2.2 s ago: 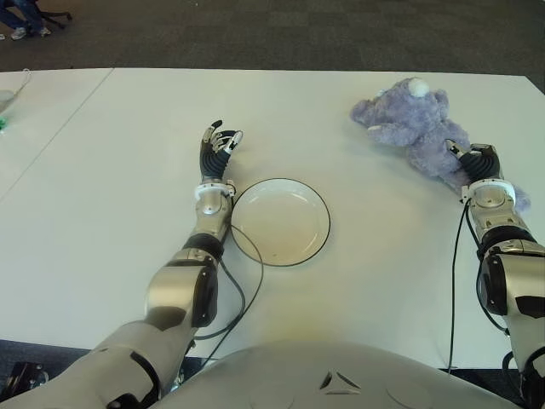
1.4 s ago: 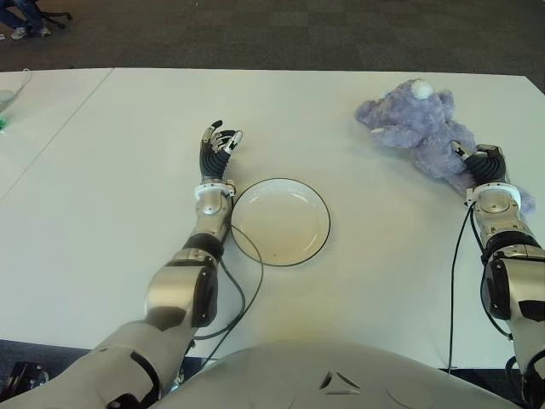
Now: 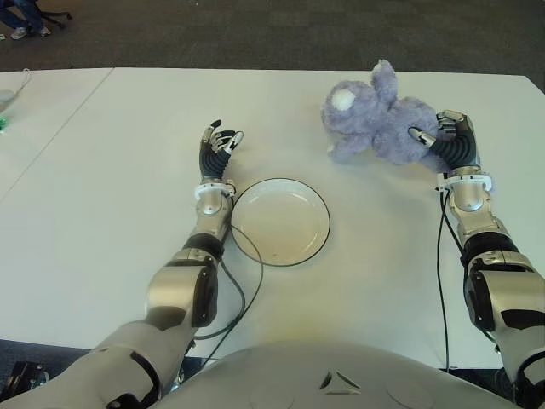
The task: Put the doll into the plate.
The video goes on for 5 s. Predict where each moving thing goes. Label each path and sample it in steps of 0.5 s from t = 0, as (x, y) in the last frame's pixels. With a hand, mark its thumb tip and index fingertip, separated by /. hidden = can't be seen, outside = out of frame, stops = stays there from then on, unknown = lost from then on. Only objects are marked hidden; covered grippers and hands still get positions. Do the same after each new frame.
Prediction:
purple plush bunny: (393, 124) (374, 128) (369, 129) (365, 130) (363, 128) (363, 124) (362, 122) (360, 117) (355, 102) (332, 85) (308, 80)
right robot hand: (410, 130)/(437, 118) (394, 134)/(419, 117) (390, 134)/(413, 115) (388, 133)/(409, 113) (389, 129)/(410, 108) (393, 120)/(413, 98) (393, 114)/(412, 91) (393, 108)/(411, 85) (389, 90)/(407, 65) (367, 69)/(385, 40) (347, 62)/(364, 29)

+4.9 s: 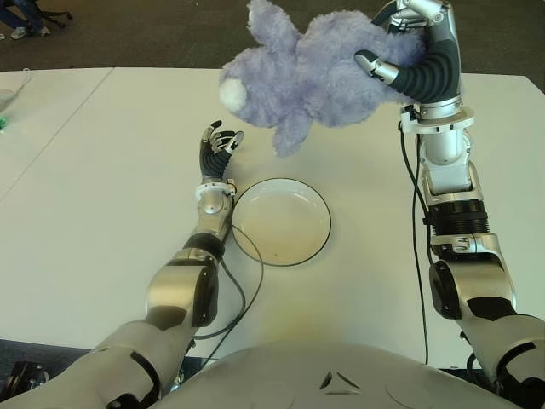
purple plush bunny: (316, 75) (276, 102) (267, 128) (273, 157) (283, 171) (292, 173) (296, 172) (299, 169) (297, 171) (291, 176) (287, 181)
right robot hand: (355, 56)/(373, 23) (315, 86)/(329, 52) (310, 127)/(322, 97) (317, 171)/(328, 145) (327, 193)/(338, 168) (338, 195)/(347, 171) (341, 191)/(349, 168) (343, 187)/(352, 165) (341, 189)/(350, 167) (336, 197)/(345, 173) (332, 204)/(341, 178)

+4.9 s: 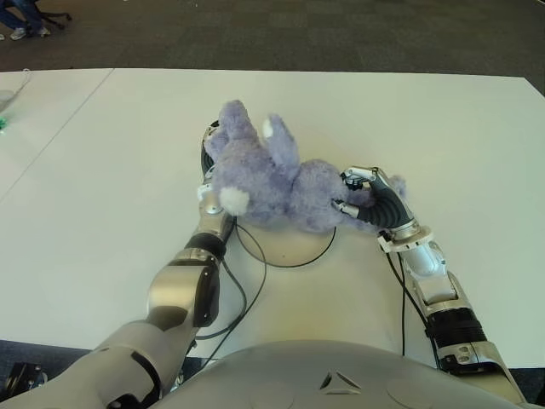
purple plush bunny: (287, 181) (286, 182) (284, 184) (282, 190) (282, 197) (283, 200) stops
right robot hand: (332, 203)/(341, 177) (331, 206)/(340, 181) (330, 210)/(338, 184) (332, 220)/(334, 191) (334, 227)/(329, 198) (336, 236)/(330, 201) (337, 236)/(331, 202) (339, 233)/(333, 201) (345, 210)/(331, 167) (362, 182)/(343, 128) (394, 147)/(375, 91)

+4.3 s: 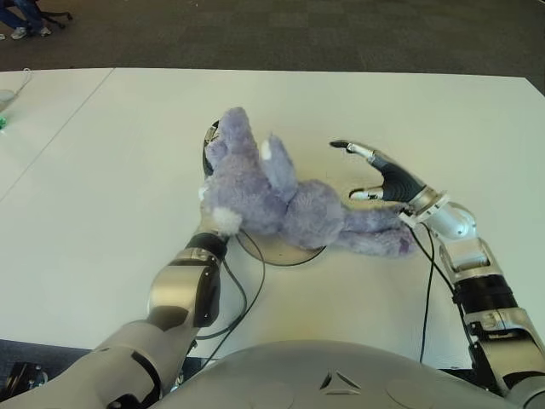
right robot hand: (349, 195)/(330, 143) (381, 161)/(362, 106) (413, 127)/(393, 69) (445, 93)/(425, 32) (452, 113)/(451, 84) (455, 130)/(468, 126) (444, 132)/(452, 130) (422, 129)/(429, 126) (399, 130)/(404, 124) (387, 134)/(402, 122) (358, 137)/(394, 113)

